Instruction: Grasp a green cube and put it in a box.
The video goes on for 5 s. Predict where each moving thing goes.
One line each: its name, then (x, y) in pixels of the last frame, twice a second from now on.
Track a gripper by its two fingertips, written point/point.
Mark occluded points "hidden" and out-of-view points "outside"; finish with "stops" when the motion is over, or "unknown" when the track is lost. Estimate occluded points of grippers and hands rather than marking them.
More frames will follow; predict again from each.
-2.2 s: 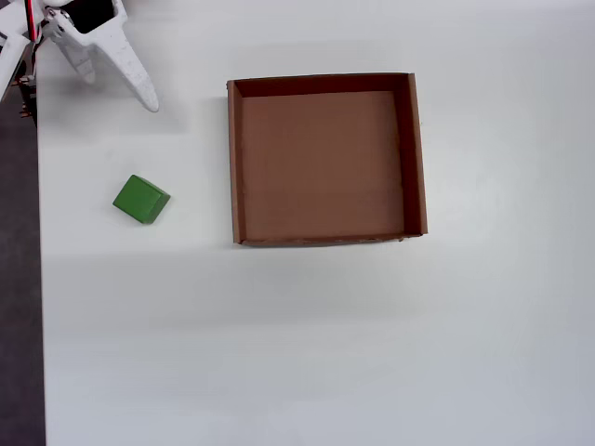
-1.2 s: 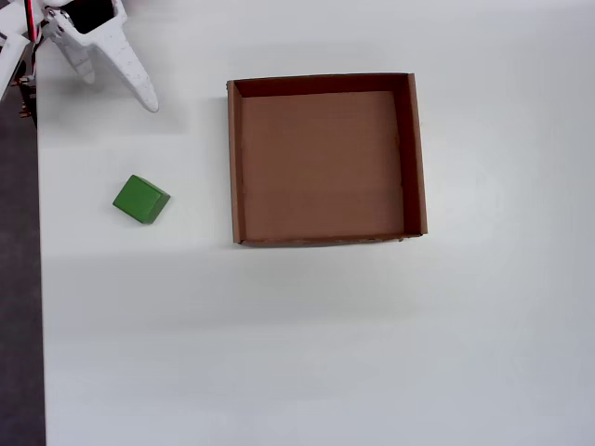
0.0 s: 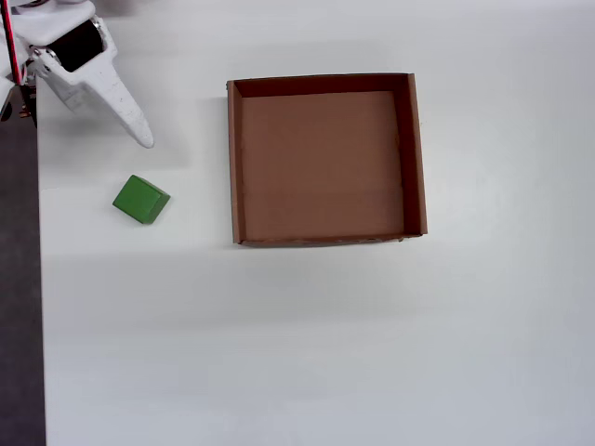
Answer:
green cube: (141, 199) (141, 199) (141, 199) (141, 199) (141, 199) (141, 198) (136, 195) (132, 195) (166, 183) (224, 160) (274, 119)
gripper: (66, 125)/(94, 172) (60, 161)/(79, 194) (58, 197)/(78, 232) (80, 198)/(102, 232) (96, 203)/(117, 237) (102, 199)/(120, 225) (102, 200)/(112, 214) (102, 205)/(107, 213) (105, 214)/(111, 222) (184, 184)/(193, 190) (249, 139)/(259, 142)

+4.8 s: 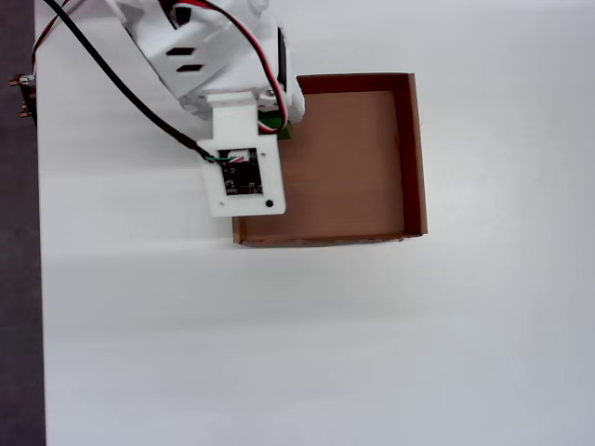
gripper: (239, 148)/(249, 151) (251, 146)/(261, 149) (250, 151)/(259, 154) (257, 153)/(269, 157) (218, 143)/(235, 151) (96, 114)/(106, 128) (91, 91)/(98, 104) (89, 87)/(95, 100) (88, 82)/(93, 94) stops

